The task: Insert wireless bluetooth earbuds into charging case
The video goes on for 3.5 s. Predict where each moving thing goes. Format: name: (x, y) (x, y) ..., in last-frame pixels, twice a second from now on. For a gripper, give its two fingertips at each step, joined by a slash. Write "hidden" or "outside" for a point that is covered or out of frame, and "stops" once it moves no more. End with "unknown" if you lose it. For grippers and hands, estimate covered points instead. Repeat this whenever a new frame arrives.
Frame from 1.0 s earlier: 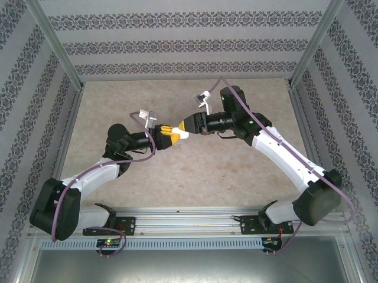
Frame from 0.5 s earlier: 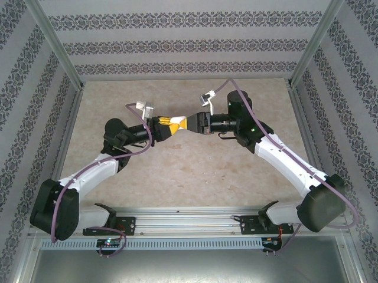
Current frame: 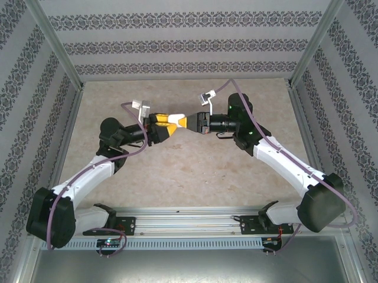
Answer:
white earbud charging case: (177, 120) (186, 119) (179, 131) (176, 126) stops
robot's left gripper: (175, 119)/(176, 125) (146, 119)/(161, 132) (141, 129)/(157, 139) (141, 133)/(157, 144) (140, 134)/(156, 145) (132, 130)/(152, 140) (112, 140)/(133, 141) (110, 137)/(131, 137)
robot's right gripper: (180, 123)/(181, 123) (187, 121)/(189, 123) (177, 136)/(179, 138) (175, 125)/(177, 128) (174, 120)/(183, 130) (193, 124)/(206, 135) (245, 123)/(266, 130) (252, 132)/(273, 136)

